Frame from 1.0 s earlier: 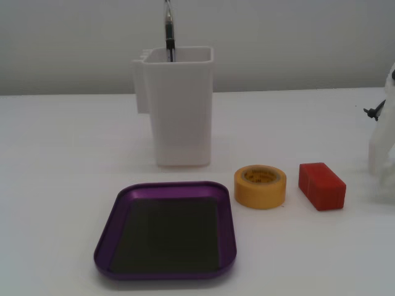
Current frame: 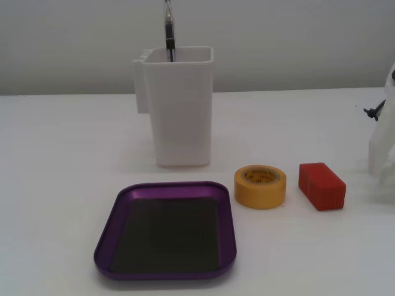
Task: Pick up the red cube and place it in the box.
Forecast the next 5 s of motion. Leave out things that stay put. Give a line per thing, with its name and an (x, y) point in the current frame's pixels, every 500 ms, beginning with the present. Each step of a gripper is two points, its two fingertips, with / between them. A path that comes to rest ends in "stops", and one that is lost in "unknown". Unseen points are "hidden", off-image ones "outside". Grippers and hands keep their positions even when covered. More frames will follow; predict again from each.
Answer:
red block: (322, 186) (322, 186) (322, 186) (322, 186) (322, 186) (322, 186) (322, 186) (322, 186) (322, 186) (330, 171) (353, 136)
white robot gripper: (372, 175)/(383, 186) (372, 175)/(383, 186) (373, 175)/(383, 187) (370, 175)/(382, 186) (350, 157)/(371, 172) (311, 110)/(340, 131) (299, 123)/(359, 130) (293, 149)/(366, 148) (293, 183)/(364, 179) (305, 188)/(367, 185) (336, 149)/(376, 152)

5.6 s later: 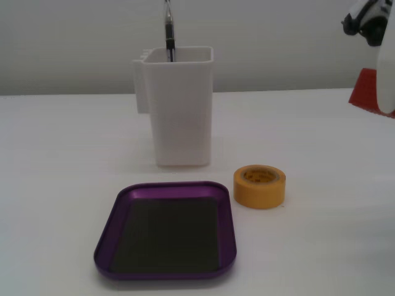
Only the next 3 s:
red block: (380, 94) (264, 161) (214, 202) (196, 210) (207, 237) (202, 239) (204, 239)
white robot gripper: (373, 102)/(387, 112) (237, 173)/(282, 185) (188, 215)/(234, 226) (170, 221)/(215, 233) (183, 250)/(226, 259) (171, 249)/(226, 260) (131, 150)/(227, 172)

